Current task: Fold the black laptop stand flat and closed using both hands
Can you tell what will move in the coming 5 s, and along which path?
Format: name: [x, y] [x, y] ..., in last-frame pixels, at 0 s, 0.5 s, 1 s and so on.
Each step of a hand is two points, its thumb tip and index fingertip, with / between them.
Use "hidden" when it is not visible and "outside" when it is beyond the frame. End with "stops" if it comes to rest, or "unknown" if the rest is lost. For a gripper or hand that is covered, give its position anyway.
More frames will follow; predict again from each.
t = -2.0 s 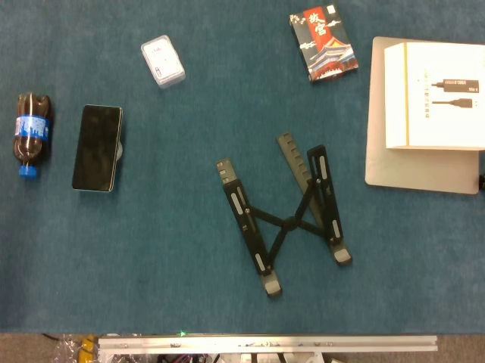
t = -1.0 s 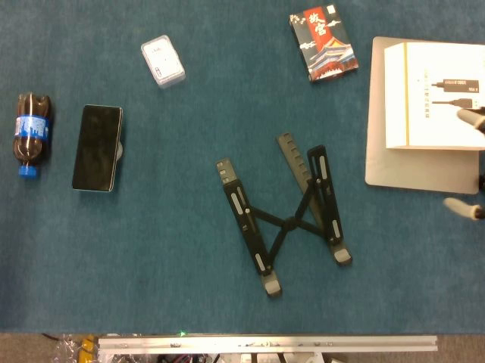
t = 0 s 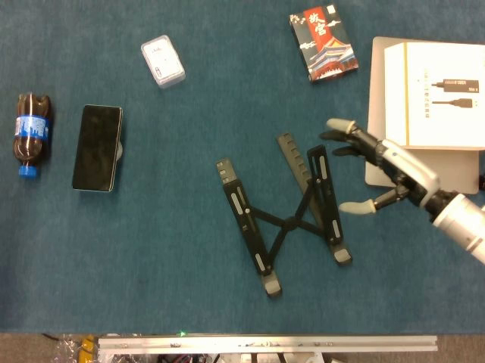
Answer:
black folding laptop stand: [285, 217] [285, 217] [286, 220] [286, 227] [289, 234] [292, 237] stops
left robot hand: outside outside outside outside outside outside outside outside [9, 206]/[8, 142] [45, 216]/[47, 152] [96, 238]/[103, 175]
right robot hand: [340, 207]/[327, 123] [328, 222]/[308, 141] [337, 242]/[311, 156] [358, 278]/[327, 188] [374, 304]/[338, 213] [379, 316]/[341, 226] [376, 316]/[339, 231] [373, 298]/[338, 213] [367, 263]/[337, 181] [377, 233]/[355, 142] [380, 220]/[362, 126]

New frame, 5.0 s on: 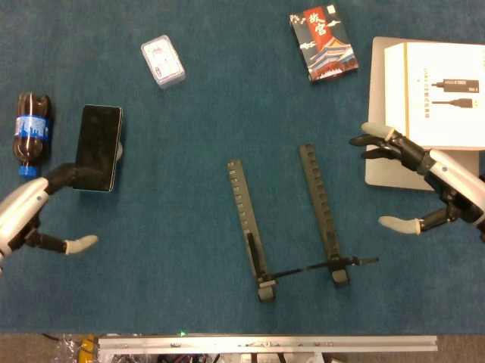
left robot hand: [96, 238]/[103, 175] [136, 261]/[161, 211] [173, 256]/[204, 217] [200, 233]/[230, 204] [218, 237]/[247, 210] [229, 244]/[256, 218] [238, 247]/[264, 222] [246, 247]/[271, 224] [244, 256]/[269, 232] [246, 262]/[272, 240] [242, 260]/[269, 239]
right robot hand: [380, 220]/[362, 126] [383, 221]/[366, 130] [385, 218]/[370, 129] [390, 210]/[377, 123] [396, 204]/[385, 117] [403, 199]/[393, 112] [407, 196]/[399, 110] [410, 194]/[403, 108] [412, 194]/[405, 107] [415, 194]/[410, 107] [416, 195]/[410, 107]

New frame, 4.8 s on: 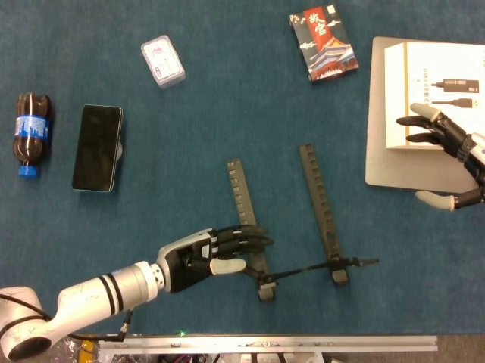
black folding laptop stand: [294, 237] [294, 237] [294, 237] [294, 237] [294, 237] [294, 237] [294, 237] [293, 235] [289, 227] [286, 220] [286, 220]
left robot hand: [245, 265]/[273, 242] [238, 253]/[264, 234] [209, 237]/[226, 197] [177, 215]/[188, 157] [142, 198]/[151, 137] [122, 200]/[128, 138] [114, 199]/[116, 137] [109, 199]/[111, 137] [102, 195]/[105, 133] [103, 196]/[114, 136] [120, 211]/[149, 153]
right robot hand: [416, 194]/[411, 107] [415, 197]/[409, 108] [408, 219]/[394, 121] [402, 222]/[388, 126] [380, 242]/[356, 149] [383, 253]/[353, 161] [374, 262]/[340, 172] [360, 258]/[325, 170] [346, 237]/[315, 151] [347, 216]/[316, 135] [363, 216]/[317, 154]

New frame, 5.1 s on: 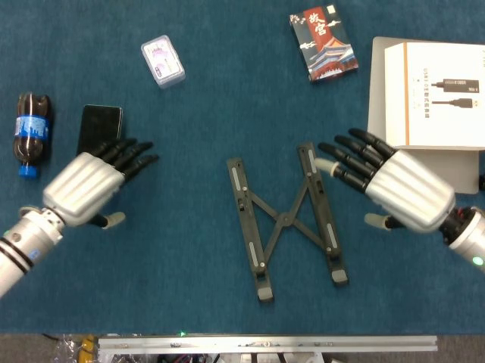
black folding laptop stand: [286, 220] [286, 220] [286, 220] [286, 220] [286, 220] [286, 220] [286, 220] [282, 220] [276, 219] [271, 219] [267, 219]
left robot hand: [124, 216]/[158, 157] [166, 233]/[206, 181] [197, 228]/[230, 173] [211, 222]/[239, 165] [220, 220]/[248, 163] [227, 222]/[255, 166] [230, 221]/[257, 164] [229, 220]/[254, 163] stops
right robot hand: [365, 218]/[315, 162] [365, 240]/[305, 202] [360, 240]/[299, 206] [355, 236]/[295, 207] [352, 232]/[294, 203] [349, 232]/[293, 206] [340, 232]/[286, 209] [331, 231]/[274, 210] [321, 229]/[263, 209] [314, 229]/[255, 210] [308, 227]/[249, 209]

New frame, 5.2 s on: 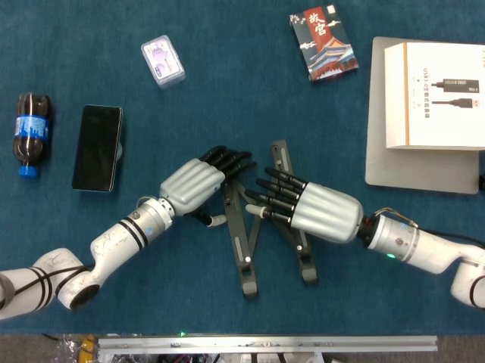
black folding laptop stand: [265, 219] [263, 220] [263, 220] [263, 217] [264, 210] [264, 210] [264, 210] [264, 210] [264, 211] [260, 211] [257, 211]
left robot hand: [226, 218]/[255, 164] [224, 218]/[256, 166] [226, 214]/[255, 167] [226, 207]/[251, 164] [224, 194]/[242, 155] [195, 161]/[210, 115] [155, 134]/[167, 84] [121, 123]/[126, 70] [111, 120]/[113, 67] [109, 118]/[110, 64] [108, 118]/[108, 63]
right robot hand: [305, 226]/[246, 208] [302, 225]/[241, 208] [299, 223]/[237, 207] [300, 220]/[238, 202] [307, 218]/[248, 197] [314, 223]/[250, 194] [305, 221]/[243, 203] [290, 212]/[235, 216] [292, 211]/[228, 223] [291, 211]/[222, 225] [288, 212]/[218, 226]

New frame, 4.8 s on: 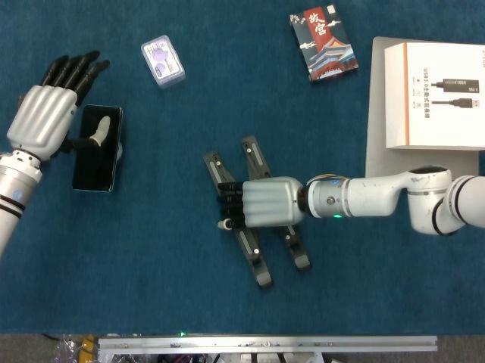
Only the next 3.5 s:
left robot hand: [108, 117]/[108, 63] [108, 119]/[108, 64] [109, 119]/[110, 66] [112, 120]/[114, 67] [107, 118]/[109, 64] [79, 114]/[88, 59] [41, 130]/[49, 73] [8, 144]/[8, 85]
right robot hand: [289, 212]/[219, 225] [286, 213]/[217, 227] [284, 214]/[215, 227] [278, 211]/[214, 223] [285, 197]/[225, 198] [319, 151]/[265, 110] [413, 125]/[388, 60] outside

